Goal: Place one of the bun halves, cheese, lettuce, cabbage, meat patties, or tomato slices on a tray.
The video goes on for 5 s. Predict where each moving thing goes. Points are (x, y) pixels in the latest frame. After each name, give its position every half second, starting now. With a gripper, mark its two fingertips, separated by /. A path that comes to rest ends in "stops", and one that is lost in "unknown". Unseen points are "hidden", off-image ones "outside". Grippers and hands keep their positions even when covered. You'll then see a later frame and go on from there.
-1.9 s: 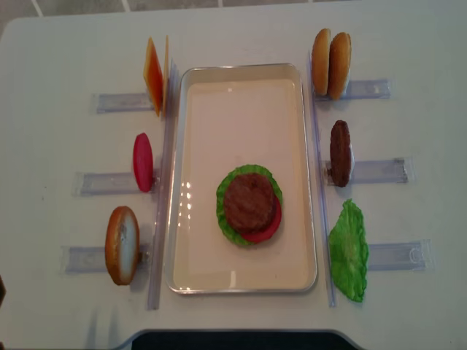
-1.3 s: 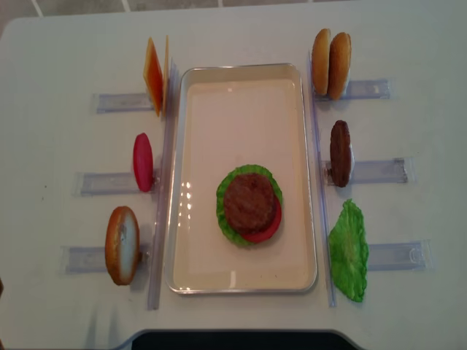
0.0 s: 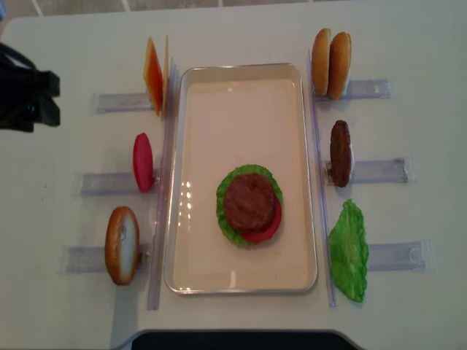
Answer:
orange cheese slice: (166, 76) (166, 76) (166, 76) (166, 76) (166, 76) (166, 76) (165, 76) (165, 76) (164, 70) hidden (158, 23)
black robot gripper: (32, 131)/(58, 125) (54, 70)/(78, 63) (82, 33)/(105, 26) (132, 43)/(155, 40) (154, 52)/(178, 52) (154, 56)/(176, 56) (155, 62)/(173, 63) (156, 68)/(171, 70) (157, 64)/(166, 66) outside (146, 17)/(152, 17)

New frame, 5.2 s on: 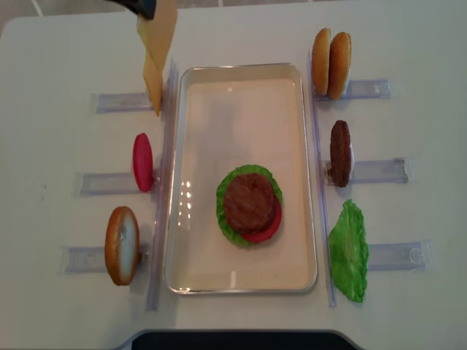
orange cheese slice: (158, 23) (161, 100) (204, 125) (253, 134) (255, 172) (252, 185) (250, 190) (248, 194) (244, 201) (240, 207) (239, 209)
black robot gripper: (146, 17)/(152, 17) (150, 104)/(155, 102) (192, 130)/(197, 126) (240, 137)/(245, 131) (240, 175)/(244, 170) (239, 188)/(243, 183) (237, 192)/(241, 187) (235, 195)/(239, 191) (226, 198)/(232, 193) (208, 185)/(217, 176) (176, 142)/(190, 131)

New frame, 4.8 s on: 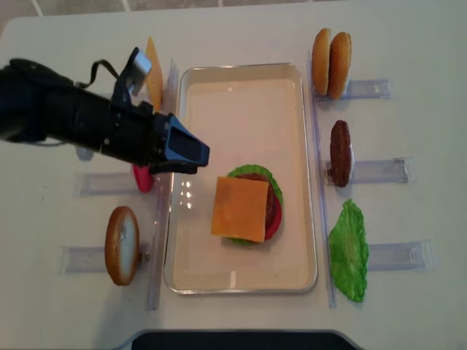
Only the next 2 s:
black robot gripper: (196, 169)/(208, 157) (117, 118)/(136, 109) (17, 107)/(45, 103) outside outside

